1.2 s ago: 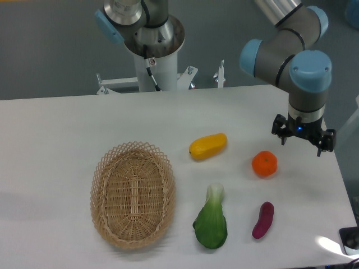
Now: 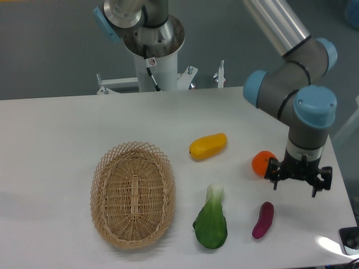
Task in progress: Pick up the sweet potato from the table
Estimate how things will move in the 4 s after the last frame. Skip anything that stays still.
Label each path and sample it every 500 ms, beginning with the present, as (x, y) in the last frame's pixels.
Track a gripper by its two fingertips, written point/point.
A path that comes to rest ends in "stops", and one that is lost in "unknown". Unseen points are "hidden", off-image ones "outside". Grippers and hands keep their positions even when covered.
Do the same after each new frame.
purple sweet potato: (263, 220) (263, 220) (263, 220) (263, 220) (265, 219) (269, 217) (274, 195) (280, 156) (286, 135)
gripper: (309, 198)/(274, 191) (295, 220)/(262, 209) (283, 217)/(252, 205) (279, 218)/(249, 206) (272, 218)/(256, 212) (271, 217)/(261, 213) (287, 196)/(276, 192) (288, 149)/(277, 143) (296, 132)/(286, 126)

